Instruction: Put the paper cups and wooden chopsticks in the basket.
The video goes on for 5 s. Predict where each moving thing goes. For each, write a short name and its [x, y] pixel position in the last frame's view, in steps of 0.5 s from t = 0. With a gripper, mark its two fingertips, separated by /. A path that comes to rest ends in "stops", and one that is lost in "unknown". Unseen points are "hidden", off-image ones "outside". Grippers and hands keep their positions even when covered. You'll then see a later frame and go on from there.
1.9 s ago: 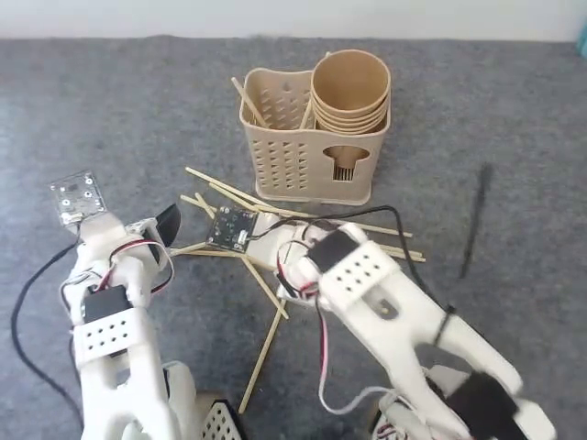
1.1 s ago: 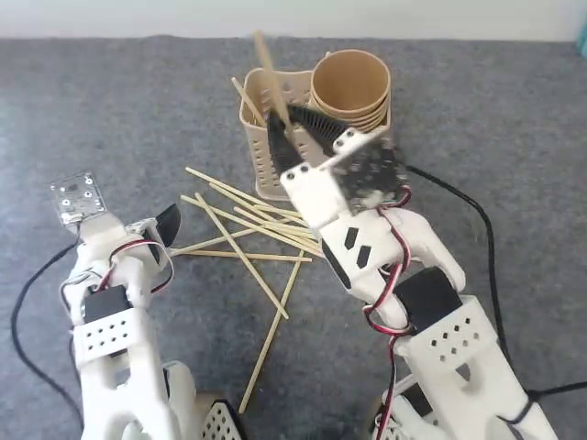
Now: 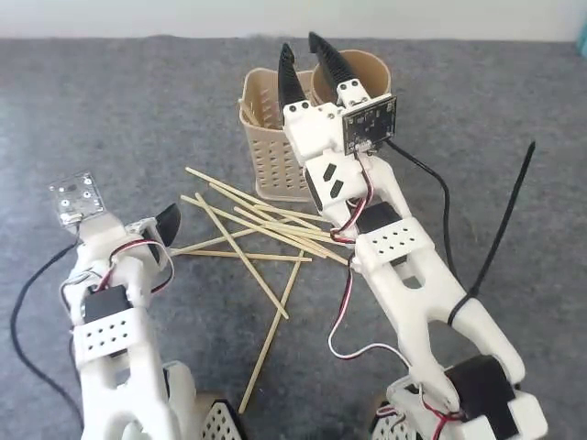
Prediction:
wooden chopstick: [242, 256] [242, 256] [242, 256] [241, 257] [229, 265] [216, 274] [209, 263] [210, 250] [214, 247] [214, 247] [210, 251]
left gripper: [171, 207]/[177, 204] [188, 225]/[216, 214] [197, 225]/[233, 213] [196, 225]/[233, 214] [195, 225]/[214, 220] [196, 223]/[203, 221] [170, 174]/[178, 172] [141, 140]/[153, 137] [162, 190]/[183, 184] [186, 226]/[210, 219] [189, 225]/[205, 221]
right gripper: [286, 43]/[311, 32] [335, 118]/[349, 116] [353, 208]/[363, 205] [360, 252]/[374, 249] stops

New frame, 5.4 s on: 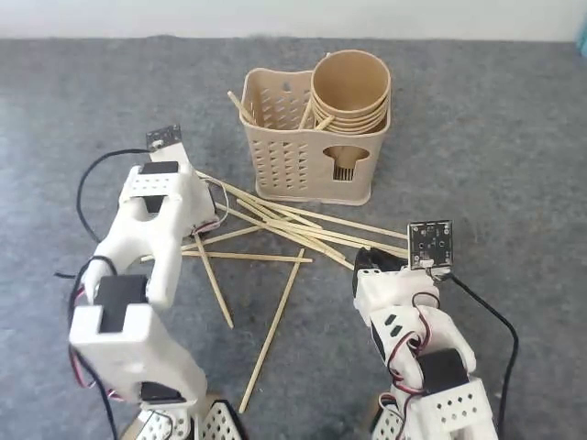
wooden chopstick: [205, 258] [186, 214] [186, 214] [186, 205] [186, 202] [185, 202] [183, 201] [187, 199] [191, 197] [183, 193] [172, 189]
left gripper: [187, 223]/[195, 221] [169, 187]/[178, 183] [167, 196]/[180, 192] [166, 228]/[191, 224] [165, 232]/[196, 227] [167, 221]/[194, 216] [170, 213]/[191, 208] [178, 206]/[194, 202] [186, 199]/[196, 196] [179, 189]/[187, 187] [167, 178]/[174, 176]

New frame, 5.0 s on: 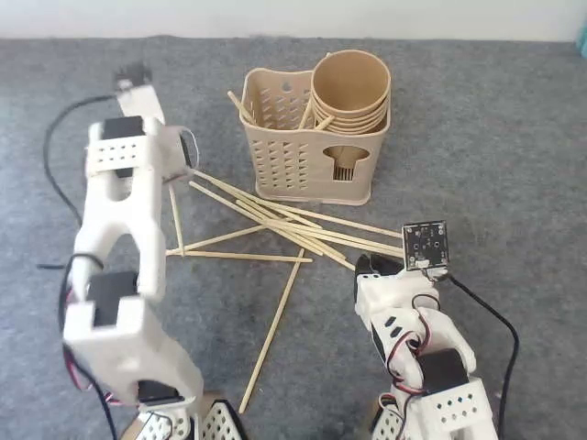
wooden chopstick: [172, 189] [187, 131] [203, 72] [251, 65] [289, 103] [295, 112] stops
wooden chopstick: [272, 330] [272, 330] [272, 330] [272, 330] [272, 330] [272, 330] [272, 330] [272, 330] [272, 330] [278, 334] [283, 341]
left gripper: [167, 178]/[174, 176] [176, 112]/[184, 110] [184, 46]/[194, 44] [236, 12]/[248, 11] [248, 14]/[290, 17] [211, 83]/[255, 83] [165, 167]/[202, 161] [119, 251]/[149, 239] [127, 255]/[151, 241] stops
right gripper: [361, 256]/[373, 255] [361, 256]/[373, 255] [361, 256]/[373, 255] [361, 256]/[373, 255] [361, 256]/[373, 255] [344, 261]/[359, 260] [321, 267]/[341, 265] [299, 273]/[324, 271] [283, 278]/[305, 277] [280, 277]/[289, 277] [271, 268]/[281, 267]

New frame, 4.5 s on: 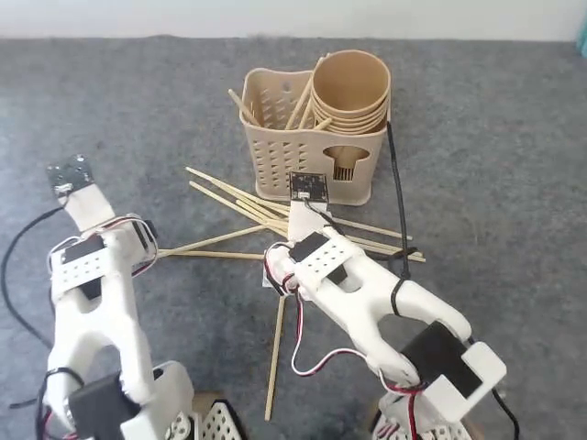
wooden chopstick: [278, 334] [283, 341] [296, 291] [298, 183] [300, 76] [309, 120] [311, 136] stops
wooden chopstick: [233, 255] [231, 248] [225, 284] [225, 285] [226, 286] [226, 286] [226, 286] [226, 286] [226, 286] [212, 302] [196, 321]
left gripper: [127, 253]/[151, 239] [126, 251]/[150, 237] [126, 251]/[150, 237] [126, 251]/[150, 237] [126, 251]/[150, 237] [126, 250]/[150, 237] [133, 254]/[160, 241] [143, 259]/[172, 247] [152, 264]/[185, 253] [163, 265]/[187, 258] [175, 266]/[187, 264]
right gripper: [280, 277]/[289, 277] [271, 268]/[281, 267] [279, 227]/[289, 225] [294, 127]/[306, 124] [309, 27]/[321, 23] [297, 23]/[323, 12] [308, 85]/[335, 74] [325, 157]/[349, 150] [343, 229]/[364, 225] [345, 257]/[365, 253] [343, 273]/[362, 270]

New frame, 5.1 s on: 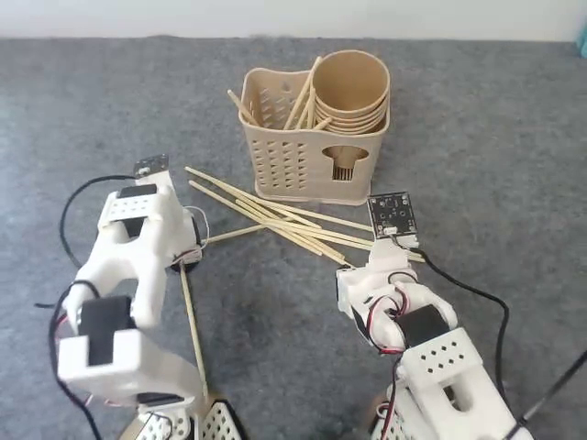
wooden chopstick: [193, 325] [175, 291] [158, 251] [116, 160] [158, 53] [248, 14] [270, 81] [278, 92] [286, 104] [293, 114] [293, 114]
wooden chopstick: [217, 238] [218, 223] [218, 238] stops
wooden chopstick: [256, 218] [264, 208] [258, 218] stops
left gripper: [177, 266]/[187, 265] [165, 244]/[173, 243] [145, 203]/[155, 200] [91, 106]/[101, 103] [124, 11]/[136, 8] [224, 0]/[236, 0] [258, 22]/[269, 22] [222, 97]/[244, 99] [187, 171]/[218, 176] [162, 232]/[200, 240] [180, 237]/[212, 251]

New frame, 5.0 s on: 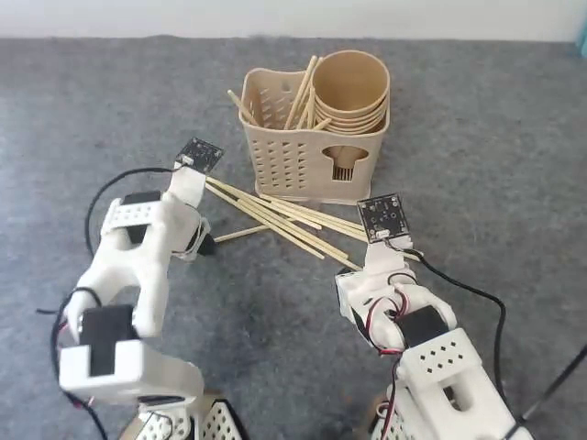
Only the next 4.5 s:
wooden chopstick: [217, 239] [209, 240] [197, 244] [179, 253] [162, 262] [153, 272] [156, 283] [160, 294] stops
left gripper: [180, 237]/[212, 251] [192, 237]/[209, 248] [193, 240]/[200, 251] [174, 250]/[182, 261] [156, 259]/[163, 271] [147, 267]/[158, 281] [153, 271]/[172, 291] [160, 275]/[186, 301] [162, 274]/[186, 292] [165, 274]/[179, 283]
right gripper: [341, 278]/[360, 272] [341, 278]/[359, 272] [336, 277]/[353, 270] [322, 276]/[341, 267] [308, 275]/[328, 264] [297, 272]/[317, 259] [290, 266]/[310, 251] [283, 259]/[304, 244] stops

